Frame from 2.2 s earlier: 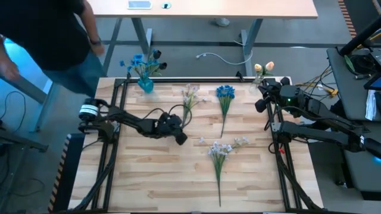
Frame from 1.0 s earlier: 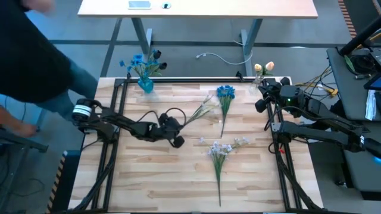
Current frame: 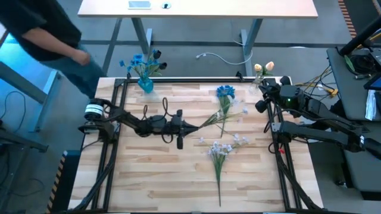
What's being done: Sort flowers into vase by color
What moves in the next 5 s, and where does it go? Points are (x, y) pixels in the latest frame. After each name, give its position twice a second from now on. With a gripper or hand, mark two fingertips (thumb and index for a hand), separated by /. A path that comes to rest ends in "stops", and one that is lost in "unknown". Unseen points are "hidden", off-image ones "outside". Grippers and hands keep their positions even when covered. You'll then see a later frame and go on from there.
white flower bunch: (219, 117) (225, 117) (223, 112) (224, 109) (230, 111) (233, 111) (232, 109) (239, 105) (258, 93) (277, 83) (298, 77)
hand on the left: (89, 57)/(86, 64) (118, 26)/(116, 33) (110, 17)/(105, 23) (105, 11)/(99, 18) outside outside outside outside outside outside outside
robot's left gripper: (198, 129)/(198, 129) (203, 126)/(203, 126) (203, 121)/(203, 121) (203, 118)/(203, 118) (212, 120)/(212, 120) (211, 119)/(211, 119) (210, 116)/(210, 116) (211, 118)/(211, 118) (212, 114)/(212, 118) (213, 115)/(212, 122) (213, 116)/(212, 122)
robot's right gripper: (258, 87)/(258, 87) (256, 85)/(256, 85) (238, 98)/(238, 98) (233, 106)/(233, 102) (221, 112)/(221, 106) (215, 119)/(215, 111) (215, 120)/(214, 112) (209, 115)/(209, 111) (222, 103)/(222, 103) (259, 78)/(259, 77) (280, 71)/(280, 71)

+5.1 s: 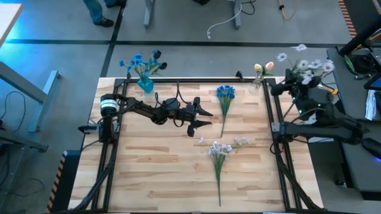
white flower bunch: (302, 76) (285, 75) (274, 69) (265, 64) (266, 63) (264, 64) (259, 67) (257, 67) stops
robot's right gripper: (282, 70)/(282, 70) (268, 69)/(268, 69) (260, 65)/(260, 64) (261, 63)/(261, 63) (262, 61)/(262, 61) (261, 61)/(261, 61) (256, 64)/(256, 64) (255, 64)/(256, 64) (254, 64)/(260, 62) (254, 65)/(263, 62) (254, 64)/(264, 60)

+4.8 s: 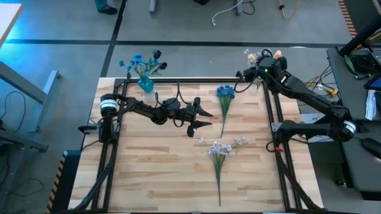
robot's right gripper: (254, 63)/(265, 59) (249, 69)/(259, 65) (248, 73)/(257, 68) (252, 72)/(254, 70) (256, 74)/(256, 73) (254, 76)/(259, 73) (258, 80)/(261, 77) (259, 81)/(259, 80) (260, 86)/(260, 86) (260, 85)/(263, 83) (260, 88)/(266, 84)

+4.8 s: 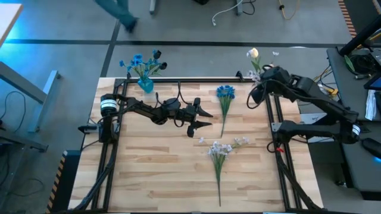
blue flower bunch: (225, 101) (225, 101) (225, 101) (225, 101) (225, 101) (225, 101) (224, 101) (209, 99) (197, 101) (186, 105) (182, 110)
robot's left gripper: (213, 117)/(211, 123) (213, 119)/(211, 125) (209, 128)/(209, 130) (197, 137)/(197, 137) (179, 145)/(179, 145) (173, 145)/(173, 145) (173, 143)/(173, 143) (174, 140)/(174, 140) (177, 134)/(177, 134) (189, 122)/(190, 125) (194, 119)/(193, 126)
robot's right gripper: (259, 87)/(264, 83) (262, 94)/(265, 92) (255, 101)/(255, 100) (245, 109)/(245, 109) (228, 121)/(228, 119) (223, 118)/(228, 114) (218, 117)/(224, 114) (219, 111)/(219, 110) (206, 111)/(206, 110) (200, 116)/(200, 116) (194, 119)/(194, 119)

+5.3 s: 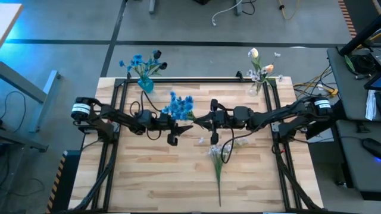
blue flower bunch: (182, 111) (181, 113) (176, 112) (168, 108) (157, 100) (149, 93) (147, 91) (148, 86) (145, 84) (148, 82) (152, 81)
robot's left gripper: (193, 118)/(193, 125) (197, 120)/(196, 127) (201, 121)/(201, 123) (188, 110)/(188, 110) (165, 90)/(165, 90) (152, 82)/(152, 82) (150, 76)/(150, 76) (151, 75)/(151, 75) (146, 72)/(147, 73) (148, 72)/(152, 73) (151, 73)/(155, 75)
robot's right gripper: (194, 121)/(194, 120) (194, 123)/(194, 123) (193, 123)/(194, 122) (195, 119)/(197, 110) (198, 115)/(200, 109) stops

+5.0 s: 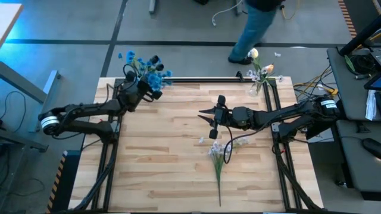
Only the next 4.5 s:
blue flower bunch: (152, 81) (150, 80) (146, 80) (141, 81) (139, 79) (142, 74) stops
robot's left gripper: (151, 73)/(155, 75) (146, 74)/(151, 78) (141, 73)/(149, 79) (133, 75)/(141, 80) (129, 76)/(137, 80) (134, 79)/(139, 82) (130, 80)/(138, 85) (126, 81)/(134, 86) (117, 87)/(124, 92) (131, 98)/(132, 99)

